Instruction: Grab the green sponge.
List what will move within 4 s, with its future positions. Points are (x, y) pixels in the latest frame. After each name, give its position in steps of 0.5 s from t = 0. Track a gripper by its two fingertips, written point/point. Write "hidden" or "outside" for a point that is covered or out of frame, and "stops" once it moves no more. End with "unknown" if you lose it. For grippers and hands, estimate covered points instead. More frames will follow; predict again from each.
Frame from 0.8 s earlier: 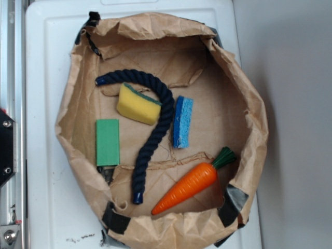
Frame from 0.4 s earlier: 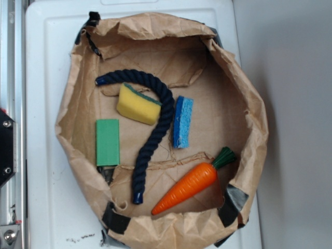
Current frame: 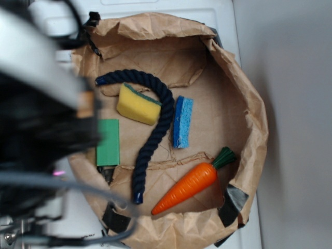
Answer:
yellow and green sponge: (139, 104) (139, 104) (139, 104) (139, 104) (139, 104) hidden (137, 109) (139, 117) (140, 122)
robot's right gripper: (60, 104)/(49, 181) (149, 101)/(138, 164) (151, 100)/(139, 164) (153, 86)/(142, 139) (136, 80)/(126, 126) (139, 87)/(131, 131) (149, 98)/(144, 135) (153, 111)/(150, 133) (161, 107)/(159, 128)

